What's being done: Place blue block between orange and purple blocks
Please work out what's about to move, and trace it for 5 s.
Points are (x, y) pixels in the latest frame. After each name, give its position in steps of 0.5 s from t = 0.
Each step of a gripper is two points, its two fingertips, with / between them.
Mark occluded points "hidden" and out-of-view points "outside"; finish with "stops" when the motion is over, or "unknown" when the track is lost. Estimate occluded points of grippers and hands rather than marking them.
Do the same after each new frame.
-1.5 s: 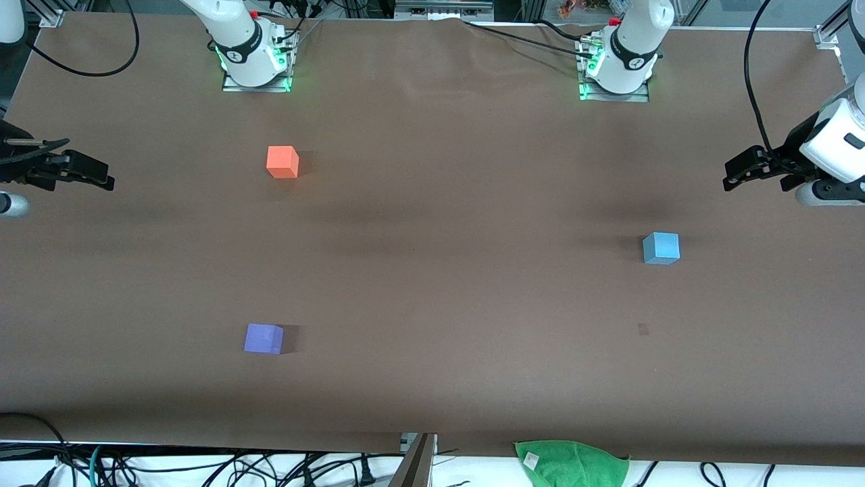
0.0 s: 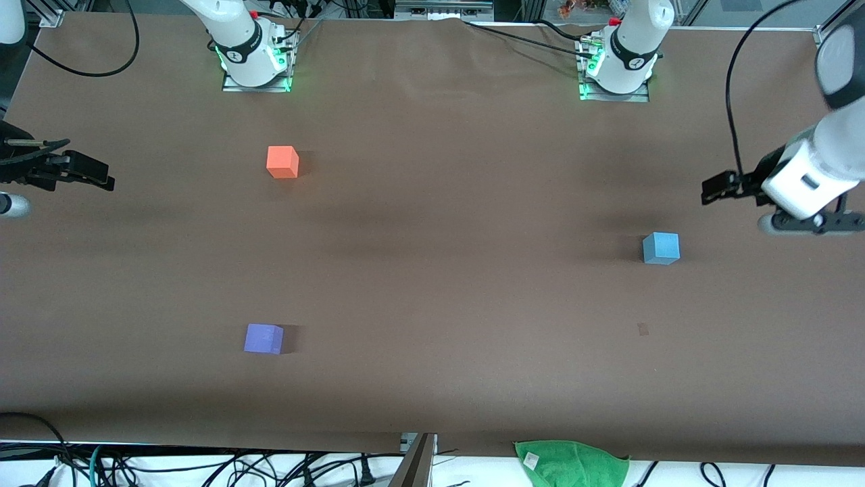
robot's left gripper: (704, 201)/(754, 201) (685, 251)/(729, 256) (664, 258)/(701, 264) (651, 250)/(687, 254) (649, 245)/(673, 248) (648, 248)/(670, 251) (562, 234)/(584, 236) (458, 217)/(479, 217) (417, 223)/(436, 222) (409, 225)/(433, 225) (410, 219)/(446, 217)

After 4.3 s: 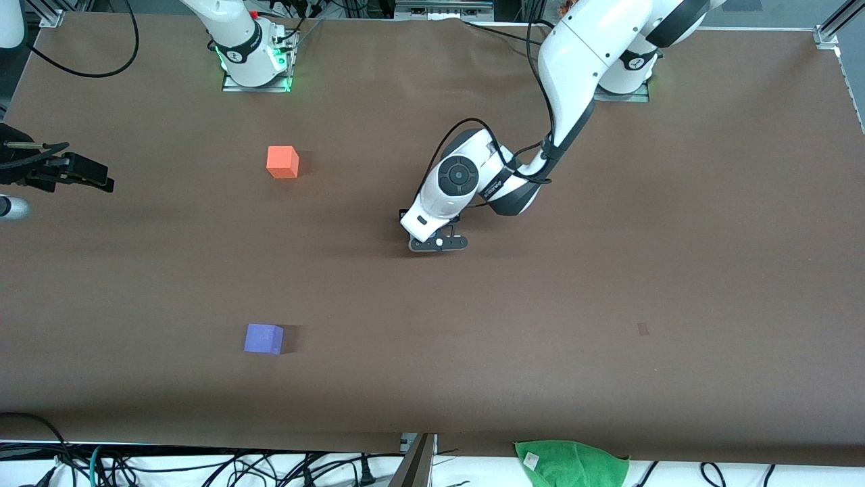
robot's left gripper: (411, 225)/(431, 224) (406, 225)/(440, 224) (438, 210)/(479, 207) (568, 218)/(619, 217) (725, 172)/(782, 178) (751, 174)/(806, 176) (738, 175)/(793, 176) (732, 181)/(786, 182) stops
robot's right gripper: (56, 187)/(110, 187) (58, 189)/(111, 189) (79, 198)/(131, 197) (98, 211)/(148, 209) (175, 227)/(225, 225) (305, 246)/(348, 248) (368, 243)/(407, 244) (400, 229)/(437, 229) (403, 226)/(439, 225) stops

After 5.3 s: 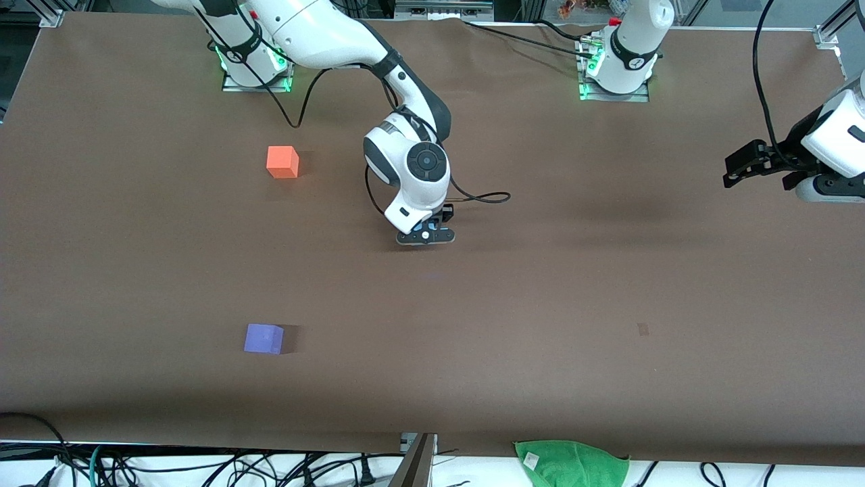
light blue block: hidden hidden (324, 252) (306, 251) (287, 249) (273, 247) stops
robot's right gripper: (411, 224)/(432, 223) (389, 233)/(411, 232) (282, 246)/(307, 245) (245, 253)/(269, 253) (254, 246)/(275, 247) (263, 240)/(282, 241) (256, 241)/(288, 241) (224, 241)/(265, 240) (168, 226)/(215, 224) (128, 188)/(180, 186) (84, 174)/(141, 174)

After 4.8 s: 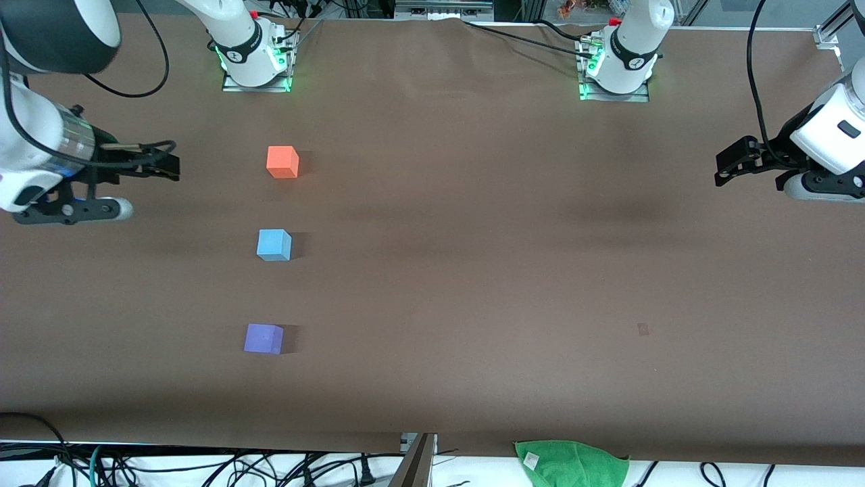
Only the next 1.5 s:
robot's right gripper: (119, 179)/(174, 176) (58, 146)/(117, 147) (74, 150)/(130, 151) unknown

